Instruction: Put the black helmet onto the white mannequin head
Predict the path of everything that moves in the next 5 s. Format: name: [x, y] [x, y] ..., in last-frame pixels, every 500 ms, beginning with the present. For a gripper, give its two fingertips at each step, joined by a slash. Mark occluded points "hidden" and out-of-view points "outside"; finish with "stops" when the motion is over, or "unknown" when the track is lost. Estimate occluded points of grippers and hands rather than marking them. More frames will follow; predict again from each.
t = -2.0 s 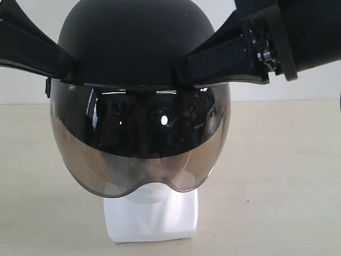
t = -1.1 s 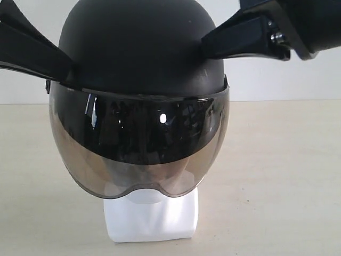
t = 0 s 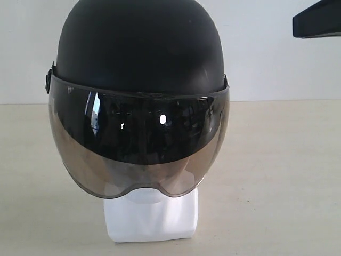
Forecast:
robot's left gripper: outside outside outside outside outside outside [149, 23]/[152, 21] [141, 32]/[143, 30] [150, 41]/[152, 40] stops
robot's right gripper: [295, 20]/[296, 20] [270, 61]/[270, 61] [244, 33]/[244, 33] [187, 42]/[187, 42] [198, 66]/[199, 66] [202, 71]/[203, 71] [199, 79]/[199, 79] [199, 79]/[199, 79] [199, 106]/[199, 106] [194, 75]/[194, 75] [186, 88]/[186, 88]

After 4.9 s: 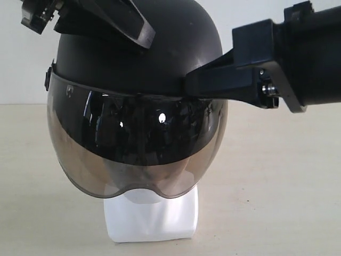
robot's left gripper: [150, 42]/[152, 40] [150, 42]/[152, 40] [150, 42]/[152, 40] [150, 42]/[152, 40] [150, 42]/[152, 40] [150, 42]/[152, 40] [147, 39]/[150, 37] outside outside outside [16, 99]/[18, 99]
robot's right gripper: [185, 85]/[185, 85] [188, 118]/[188, 118] [185, 67]/[186, 67] [157, 82]/[157, 82] [152, 100]/[153, 100] [157, 127]/[157, 127] [184, 74]/[185, 74] [295, 27]/[321, 34] [261, 126]/[262, 126] [219, 112]/[220, 112] [207, 109]/[208, 110]

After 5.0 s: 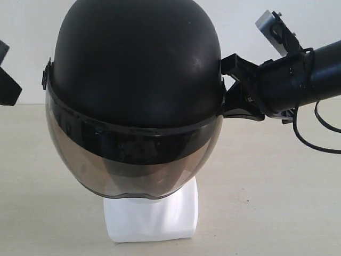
robot's left gripper: [16, 99]/[18, 99] [39, 103]/[42, 103] [50, 107]/[52, 107] [50, 73]/[52, 73] [48, 49]/[51, 49] [8, 21]/[10, 21] [5, 25]/[7, 25] [8, 25]/[10, 25] stops
robot's right gripper: [207, 109]/[208, 110] [207, 96]/[207, 96] [203, 89]/[204, 90] [208, 104]/[208, 104] [212, 116]/[212, 116] [241, 115]/[242, 115] [227, 30]/[227, 31] [204, 41]/[204, 42] [213, 57]/[214, 57] [219, 65]/[219, 65] [217, 32]/[217, 33]

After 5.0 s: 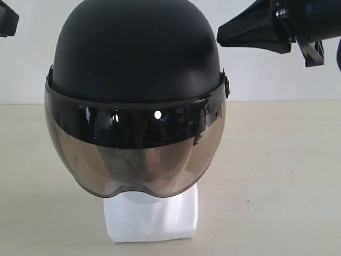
robot's left gripper: [8, 25]/[11, 25] outside outside outside outside outside outside outside outside stops
robot's right gripper: [217, 32]/[217, 33] [318, 16]/[318, 16] outside stops

